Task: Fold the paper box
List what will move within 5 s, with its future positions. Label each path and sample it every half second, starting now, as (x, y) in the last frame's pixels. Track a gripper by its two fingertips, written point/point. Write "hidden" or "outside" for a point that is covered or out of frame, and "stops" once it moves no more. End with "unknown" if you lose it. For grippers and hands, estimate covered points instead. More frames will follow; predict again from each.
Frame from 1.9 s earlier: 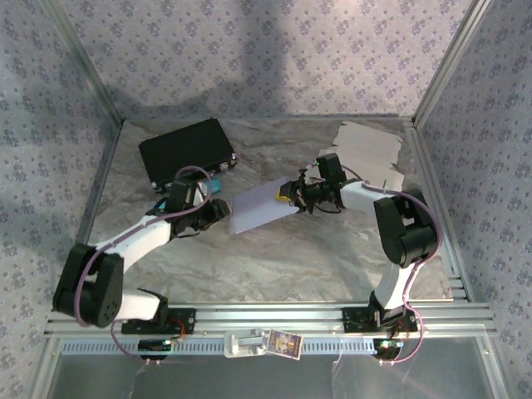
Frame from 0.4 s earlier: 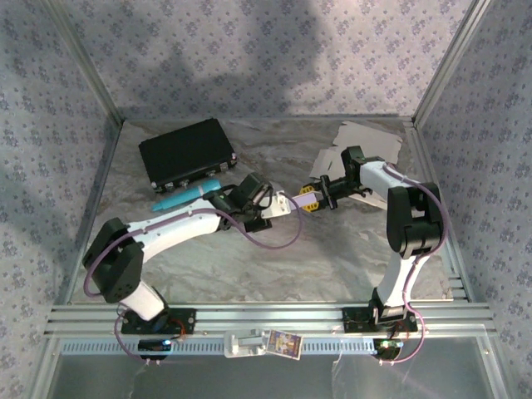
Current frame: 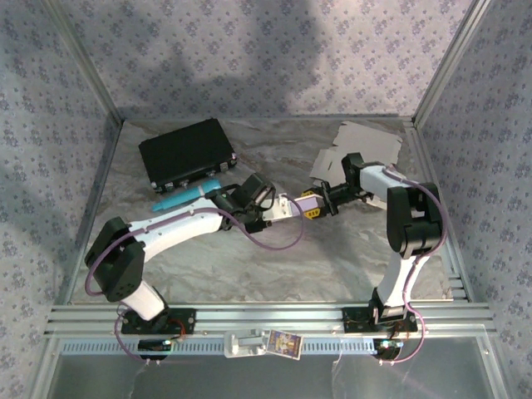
lavender paper box: (281, 209) (280, 214) (277, 217) (273, 217) (272, 216) (271, 216) (271, 216) (273, 216) (268, 225) stops
robot's left gripper: (265, 211)/(267, 219) (262, 215)/(264, 223) (259, 218)/(261, 226) (259, 215)/(263, 224) (258, 214)/(262, 223) (258, 212)/(264, 223) (258, 212)/(262, 220) (254, 215)/(256, 222) (250, 225)/(251, 232) stops
robot's right gripper: (300, 203)/(303, 214) (329, 188)/(334, 208) (309, 216)/(319, 228) (292, 209)/(301, 220) (291, 200)/(299, 211) (288, 200)/(293, 208) (291, 199)/(298, 208) (320, 182)/(332, 184) (304, 206)/(314, 201) (302, 209)/(309, 204) (303, 208)/(307, 205)

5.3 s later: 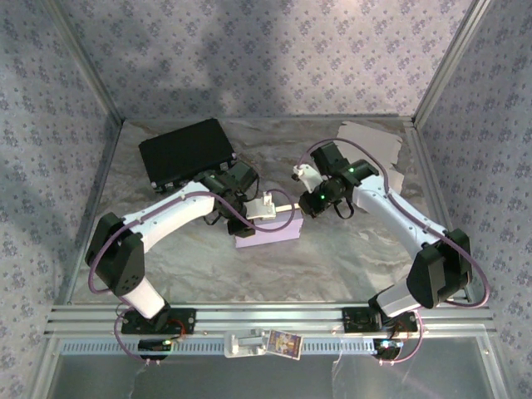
robot's left gripper: (250, 224)/(251, 232) (250, 224)/(252, 231) (251, 223)/(253, 230) (249, 214)/(254, 226) (243, 206)/(253, 223) (215, 205)/(230, 214) (216, 209)/(227, 215) (222, 213)/(228, 216) (226, 213)/(228, 215) stops

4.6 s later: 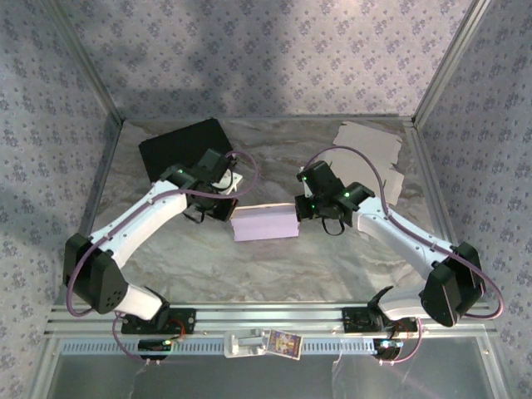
lavender paper box: (265, 222) (265, 222) (265, 221) (265, 221) (267, 223) (271, 224) (274, 225) stops
robot's left gripper: (228, 214)/(228, 214) (230, 213)/(230, 213) (231, 212)/(231, 212) (232, 212)/(232, 212) (233, 216)/(233, 216) (238, 219)/(238, 219) (238, 219)/(239, 219) (238, 219)/(239, 219) (225, 214)/(236, 209) (232, 225)/(240, 220) (235, 229)/(240, 226)
robot's right gripper: (300, 208)/(300, 208) (300, 208)/(301, 207) (301, 207)/(301, 207) (301, 207)/(301, 207) (301, 208)/(301, 208) (309, 198)/(321, 209) (306, 205)/(311, 222) (305, 210)/(308, 219) (306, 217)/(309, 225) stops

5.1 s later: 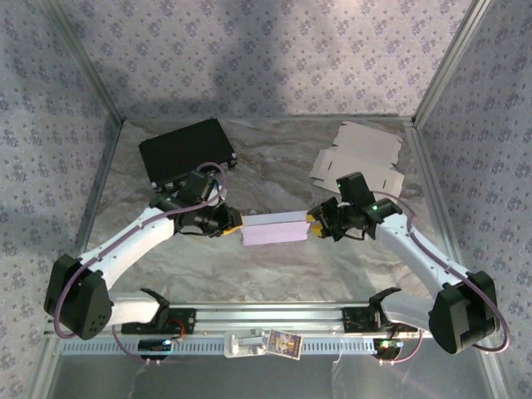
lavender paper box: (275, 228) (277, 229) (281, 240) (277, 251) (252, 249) (179, 235) (161, 234) stops
flat white cardboard box blank: (360, 165) (360, 165) (360, 165) (360, 165) (360, 165) (360, 165) (357, 166) (343, 172) (329, 181) (318, 200) (313, 207)
robot's left gripper: (236, 229)/(241, 226) (238, 231)/(243, 228) (236, 257)/(241, 256) (230, 239)/(238, 236) (213, 217)/(221, 212) (192, 224)/(199, 220) (206, 217)/(214, 213) (254, 200)/(261, 196) (252, 194)/(260, 189) (250, 207)/(259, 202) (266, 190)/(276, 189)
robot's right gripper: (308, 219)/(312, 228) (310, 211)/(317, 232) (316, 225)/(326, 247) (309, 241)/(324, 253) (276, 250)/(289, 254) (193, 230)/(205, 233) (237, 192)/(253, 197) (346, 168)/(354, 179) (302, 205)/(314, 211) (326, 195)/(339, 201) (325, 205)/(336, 214)

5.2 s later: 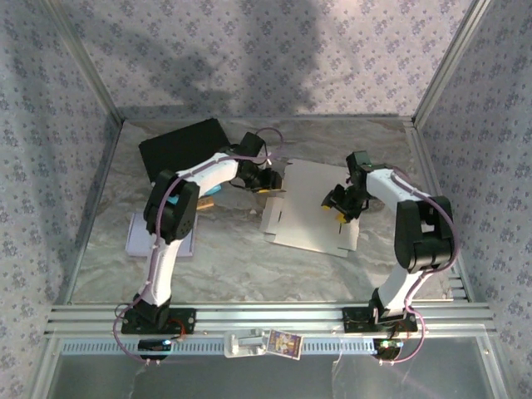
flat white cardboard box blank: (313, 207) (313, 207) (314, 206) (315, 205) (316, 202) (317, 199) (311, 185) (303, 172) (304, 171) (309, 168) (313, 165)
robot's left gripper: (269, 190)/(279, 188) (278, 187)/(287, 184) (280, 187)/(287, 182) (282, 184)/(287, 180) (285, 180)/(288, 176) (287, 176)/(288, 175) (282, 156)/(282, 156) (274, 154)/(274, 154) (274, 155)/(274, 154) stops
robot's right gripper: (326, 209)/(336, 217) (326, 205)/(336, 214) (327, 205)/(337, 213) (328, 204)/(337, 212) (329, 200)/(338, 208) (328, 197)/(337, 205) (334, 176)/(344, 190) (318, 199)/(319, 220) (318, 192)/(317, 205) (329, 186)/(328, 193) (331, 181)/(331, 182)

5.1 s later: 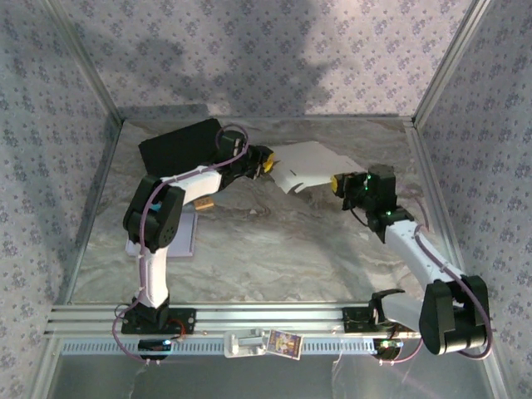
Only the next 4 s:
flat white cardboard box blank: (314, 165) (325, 171) (314, 190) (315, 197) (325, 194) (327, 196) (329, 199) stops
robot's left gripper: (271, 161)/(273, 155) (247, 167)/(255, 155) (237, 184)/(244, 177) (240, 195)/(246, 191) (267, 198)/(270, 193) (286, 190)/(287, 185) (290, 190)/(291, 184) (288, 195)/(290, 189) (290, 195)/(292, 189)
robot's right gripper: (333, 178)/(333, 179) (352, 155)/(352, 155) (322, 161)/(322, 161) (315, 163)/(315, 163) (339, 154)/(339, 154) (344, 160)/(344, 160) stops

